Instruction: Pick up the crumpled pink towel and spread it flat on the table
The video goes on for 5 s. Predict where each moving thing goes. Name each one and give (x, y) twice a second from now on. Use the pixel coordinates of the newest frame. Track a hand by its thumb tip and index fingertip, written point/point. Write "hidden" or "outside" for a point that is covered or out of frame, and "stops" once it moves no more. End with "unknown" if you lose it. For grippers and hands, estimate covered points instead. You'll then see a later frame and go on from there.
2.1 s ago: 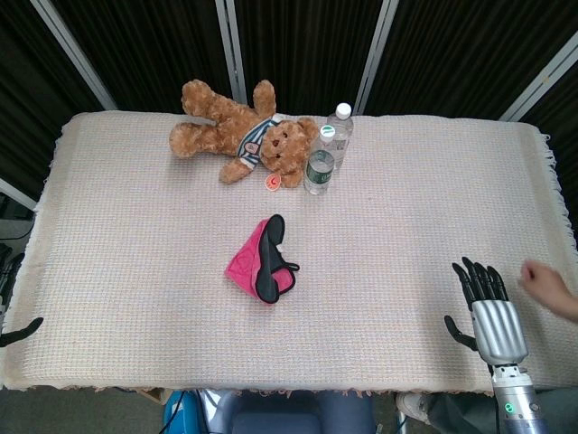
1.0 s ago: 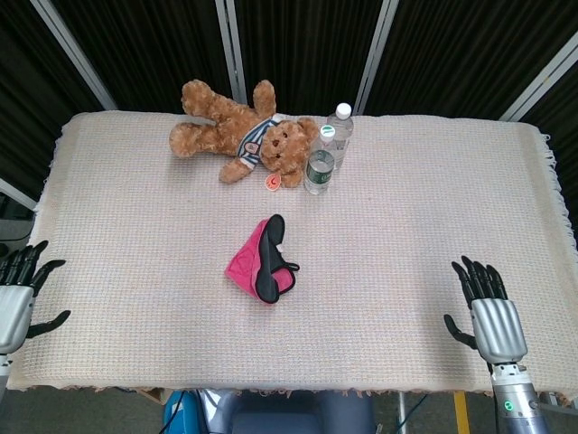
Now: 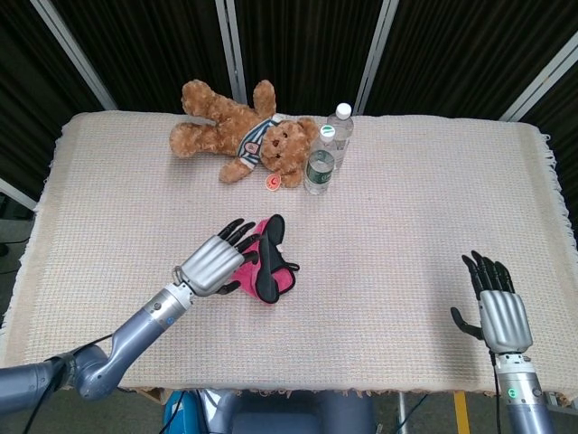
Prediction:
pink and dark gray towel: (262, 260) (262, 260) (262, 260) (262, 260) (262, 260) (263, 258) (276, 249) (314, 224) (324, 218) (331, 219) (325, 216)
left robot hand: (239, 283)/(256, 262) (257, 286)/(268, 269) (257, 286)/(264, 275) (255, 284)/(260, 277) (254, 280)/(258, 274) (252, 257)/(255, 250) (292, 211)/(293, 205) (328, 175)/(332, 169) (341, 172)/(344, 166) (343, 173)/(347, 168) (335, 173)/(338, 168)
right robot hand: (452, 308)/(462, 256) (455, 305)/(467, 254) (455, 305)/(467, 253) (454, 306)/(466, 253) (454, 306)/(465, 254) (449, 307)/(460, 255) (438, 300)/(449, 247) (407, 287)/(416, 233) (368, 289)/(371, 243) (363, 281)/(370, 240) (375, 269)/(392, 227)

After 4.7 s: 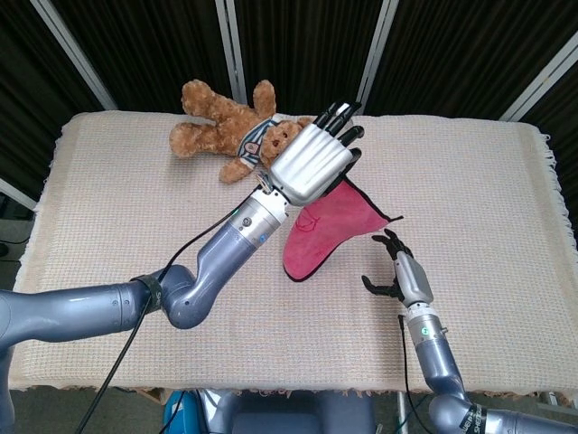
pink and dark gray towel: (332, 220) (321, 214) (311, 213) (314, 214) (316, 215) (317, 217) (317, 217) (314, 216) (322, 217) (326, 213) (323, 207)
left robot hand: (344, 175)/(348, 170) (331, 172)/(333, 167) (321, 172)/(324, 166) (327, 172)/(330, 167) (331, 174)/(335, 168) (332, 175)/(336, 169) (330, 174)/(333, 168) (323, 173)/(327, 167) (307, 173)/(310, 167) (273, 176)/(276, 170) (256, 177)/(258, 170)
right robot hand: (363, 277)/(372, 237) (382, 265)/(403, 222) (375, 268)/(395, 224) (370, 273)/(378, 246) (371, 274)/(374, 261) (375, 272)/(377, 266) (375, 272)/(376, 268) (378, 263)/(379, 258) (392, 236)/(394, 231) (408, 207)/(409, 201) (407, 193)/(409, 188)

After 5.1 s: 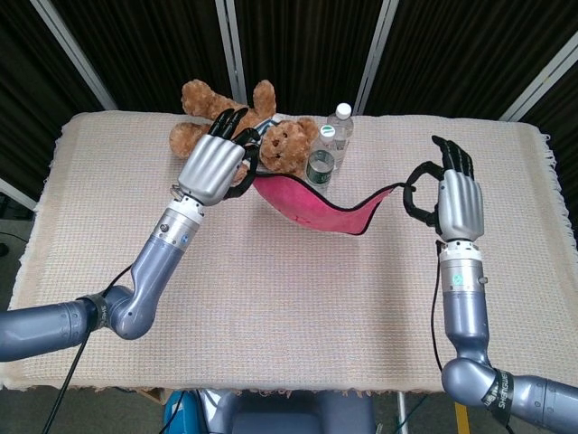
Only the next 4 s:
pink and dark gray towel: (322, 205) (315, 204) (315, 223) (311, 238) (308, 251) (306, 259) (303, 274) stops
left robot hand: (252, 177)/(254, 170) (251, 186)/(252, 179) (248, 223)/(250, 216) (246, 256)/(248, 249) (244, 282)/(246, 275) (239, 295)/(241, 288) (227, 314)/(239, 287) (199, 311)/(211, 271) (97, 315)/(90, 250)
right robot hand: (406, 190)/(408, 184) (401, 191)/(403, 186) (394, 225)/(395, 220) (400, 254)/(402, 249) (405, 281)/(406, 276) (395, 298)/(396, 293) (385, 318)/(388, 278) (401, 320)/(406, 270) (455, 320)/(467, 262)

